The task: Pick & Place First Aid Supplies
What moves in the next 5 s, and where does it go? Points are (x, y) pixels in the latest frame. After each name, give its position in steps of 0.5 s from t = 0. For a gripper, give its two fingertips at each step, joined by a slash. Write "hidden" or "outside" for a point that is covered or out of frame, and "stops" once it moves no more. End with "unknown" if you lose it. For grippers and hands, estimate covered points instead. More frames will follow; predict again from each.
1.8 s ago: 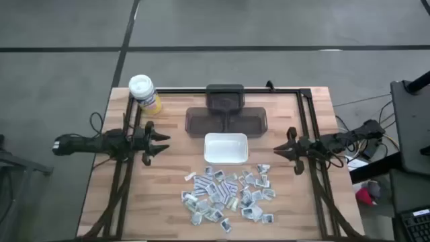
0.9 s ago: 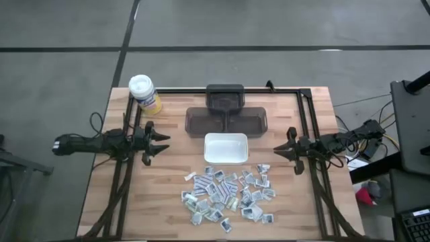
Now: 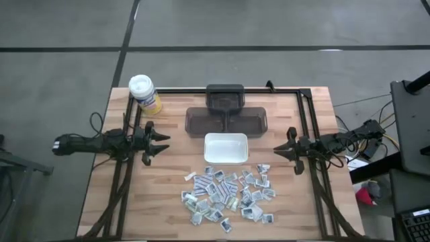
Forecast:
robot's right gripper: (274, 151)/(273, 149) (274, 152)/(273, 150) (274, 151)/(274, 149) (278, 147)/(278, 145) (280, 146)/(279, 144) (278, 156)/(277, 153) (272, 159)/(272, 157) (271, 161)/(272, 159) (270, 167)/(271, 161) stops

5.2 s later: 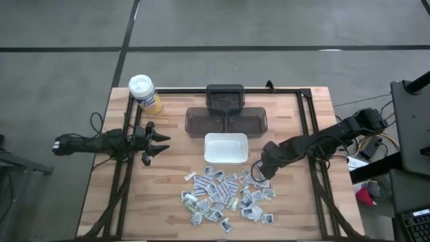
square alcohol wipe packet: (262, 169) hidden hidden hidden hidden hidden hidden hidden (271, 168) stops
robot's right gripper: (267, 167)/(272, 163) (267, 167)/(273, 165) (267, 167)/(273, 166) (267, 168)/(272, 168) (270, 167)/(274, 167) (273, 166)/(274, 166) (283, 163)/(283, 163) (274, 151)/(274, 151) (247, 137)/(247, 137) (246, 121)/(246, 121) (251, 120)/(251, 120)

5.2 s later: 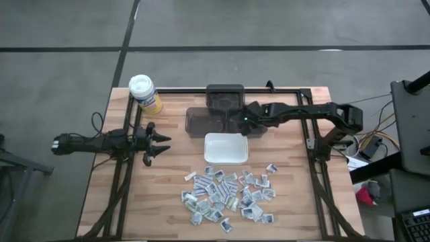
robot's right gripper: (252, 121)/(252, 121) (251, 122)/(251, 121) (249, 122)/(252, 120) (254, 136)/(255, 134) (255, 164)/(255, 163) (260, 177)/(260, 177) (246, 196)/(246, 196) (241, 203)/(241, 203) (236, 209)/(236, 207) (238, 208)/(236, 205) (238, 206)/(236, 204)

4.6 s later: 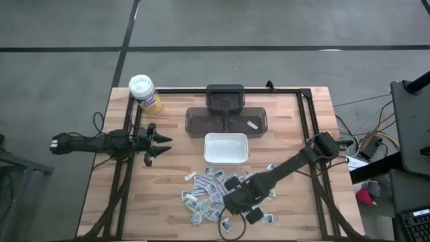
robot's right gripper: (238, 207)/(236, 204) (237, 207)/(235, 204) (235, 209)/(233, 206) (236, 208)/(235, 205) (237, 203)/(236, 200) (237, 201)/(237, 201) (239, 200)/(239, 200) (239, 198)/(239, 198) (240, 194)/(240, 194) (234, 141)/(234, 141) (244, 110)/(244, 110)

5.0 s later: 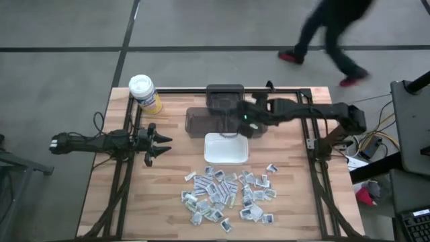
robot's right gripper: (244, 110)/(244, 110) (245, 110)/(246, 110) (247, 122)/(247, 122) (248, 124)/(248, 124) (248, 125)/(249, 123) (248, 129)/(249, 126) (259, 138)/(259, 136) (258, 158)/(258, 158) (248, 182)/(248, 182) (242, 194)/(242, 194) (237, 198)/(237, 198)

